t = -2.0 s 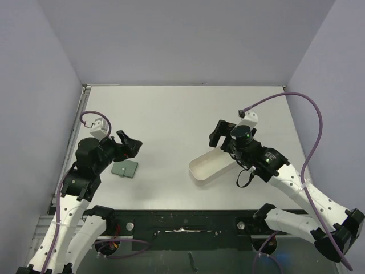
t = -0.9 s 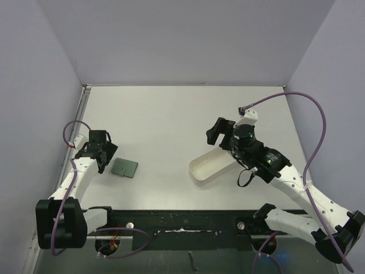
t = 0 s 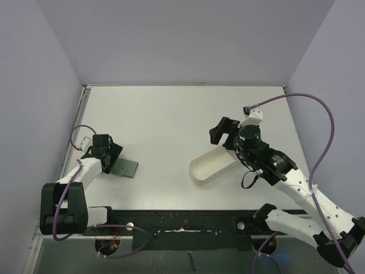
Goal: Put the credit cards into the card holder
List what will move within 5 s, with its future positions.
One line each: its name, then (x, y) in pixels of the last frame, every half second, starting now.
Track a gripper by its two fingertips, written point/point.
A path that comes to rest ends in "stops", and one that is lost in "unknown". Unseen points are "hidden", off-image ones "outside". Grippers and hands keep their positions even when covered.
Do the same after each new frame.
green card holder with blue lining: (124, 168) (163, 169) (165, 168) (165, 168) (167, 167) (168, 166) (167, 167) (167, 168) (165, 171) (163, 173) (161, 176)
robot's left gripper: (113, 165)/(120, 152) (154, 177)/(163, 165) (154, 170)/(162, 166) (149, 168)/(159, 166) (157, 168)/(162, 167) (158, 169)/(158, 169) (159, 167)/(159, 167) (159, 170)/(159, 170) (158, 172)/(158, 172) (153, 178)/(153, 178) (152, 180)/(152, 180)
robot's right gripper: (211, 130)/(230, 134) (218, 134)/(238, 139) (220, 136)/(240, 141) (220, 136)/(240, 141) (215, 139)/(235, 144) (204, 146)/(224, 151) (192, 151)/(208, 153) (173, 158)/(179, 158) (162, 169)/(168, 168) (163, 174)/(168, 173) (159, 174)/(165, 172)

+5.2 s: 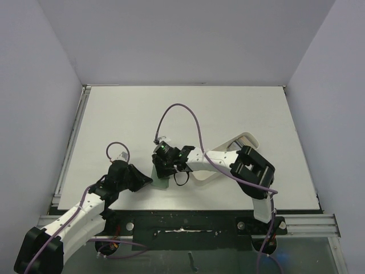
green card holder with blue lining: (160, 176) (160, 177) (159, 177) (159, 178) (160, 178) (160, 178) (160, 178) (159, 178) (166, 176) (176, 174) (167, 180)
robot's left gripper: (152, 180)/(152, 180) (152, 180)/(152, 180) (150, 181)/(150, 181) (151, 182)/(151, 182) (151, 182)/(151, 182) (151, 183)/(151, 183) (152, 182)/(152, 182) (149, 182)/(149, 182) (148, 181)/(153, 176) (151, 175)/(158, 171) (149, 179)/(155, 174)
robot's right gripper: (159, 175)/(166, 173) (164, 173)/(169, 171) (170, 172)/(175, 170) (157, 172)/(164, 170) (158, 176)/(165, 174) (162, 177)/(163, 177) (166, 177)/(166, 177) (171, 173)/(171, 173) (173, 167)/(173, 167) (173, 160)/(173, 160) (164, 165)/(164, 165)

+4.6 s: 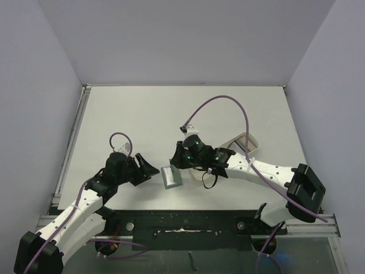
green card holder with blue lining: (172, 176) (166, 181) (164, 182) (165, 182) stops
robot's left gripper: (152, 176)/(158, 171) (148, 178)/(155, 173) (155, 182)/(161, 176) (155, 179)/(161, 173) (157, 183)/(162, 177) (157, 185)/(162, 178) (159, 181)/(162, 176) (159, 182)/(163, 175) (160, 184)/(163, 177) (162, 184)/(164, 179) (163, 180)/(166, 176)
robot's right gripper: (172, 162)/(172, 162) (164, 166)/(164, 166) (176, 173)/(176, 173) (177, 174)/(177, 174) (178, 174)/(178, 174) (176, 175)/(176, 175) (175, 176)/(175, 176) (179, 178)/(179, 178) (183, 181)/(183, 181) stops

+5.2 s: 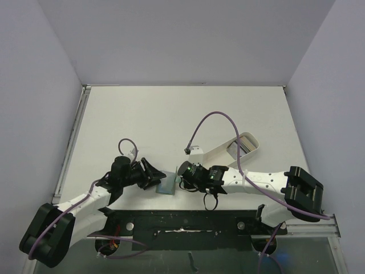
green card holder with blue lining: (168, 182) (168, 182) (168, 182) (170, 182) (173, 182) (174, 182) (173, 179) (158, 174) (149, 172) (152, 170) (150, 162)
robot's left gripper: (161, 180)/(165, 176) (161, 185)/(166, 180) (160, 184)/(166, 179) (164, 184)/(169, 179) (168, 181)/(172, 176) (173, 182)/(176, 178) (173, 177)/(173, 177) (159, 173)/(159, 173) (152, 171)/(152, 171) (159, 167)/(159, 167) (155, 158)/(155, 158)
robot's right gripper: (185, 180)/(185, 180) (185, 180)/(185, 180) (185, 181)/(185, 181) (185, 181)/(185, 181) (185, 181)/(185, 181) (183, 181)/(183, 181) (180, 182)/(188, 180) (173, 177)/(188, 175) (177, 176)/(196, 175) (184, 175)/(203, 175) (173, 172)/(185, 168)

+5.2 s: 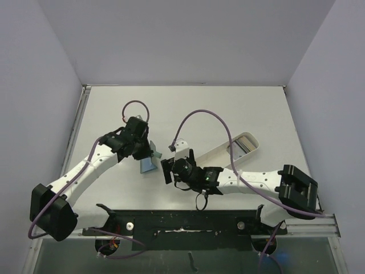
green card holder with blue lining: (149, 159) (148, 162) (148, 165) (147, 169) (152, 166) (152, 166) (154, 164) (157, 163) (162, 162) (163, 163) (160, 165)
robot's left gripper: (152, 155)/(152, 155) (149, 156)/(149, 156) (148, 158)/(148, 158) (139, 152)/(142, 150) (147, 166)/(148, 166) (151, 166)/(151, 166) (155, 163)/(156, 163) (162, 159)/(163, 158) (165, 159)/(167, 158) (164, 162)/(167, 161) (163, 172)/(167, 171)
robot's right gripper: (165, 171)/(180, 165) (147, 169)/(164, 158) (147, 162)/(156, 157) (153, 161)/(153, 161) (159, 160)/(159, 160) (162, 167)/(165, 166) (166, 164)/(174, 162) (167, 157)/(184, 153) (179, 160)/(197, 157) (186, 160)/(205, 158) (192, 161)/(211, 159)

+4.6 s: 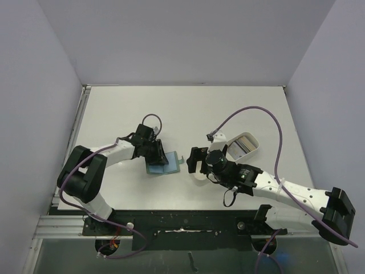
green card holder with blue lining: (163, 163) (159, 165) (157, 167) stops
robot's left gripper: (164, 164)/(167, 163) (164, 171)/(168, 170) (157, 164)/(164, 163) (155, 165)/(164, 163) (156, 167)/(167, 166) (156, 167)/(167, 166) (159, 167)/(168, 166) (166, 164)/(172, 163) stops
robot's right gripper: (188, 160)/(207, 158) (192, 161)/(212, 160) (193, 161)/(212, 160) (193, 160)/(212, 159) (193, 161)/(212, 160) (195, 159)/(214, 158) (204, 146)/(225, 146) (231, 143)/(247, 145) (235, 145)/(248, 144) (231, 148)/(246, 143) (232, 151)/(247, 144)

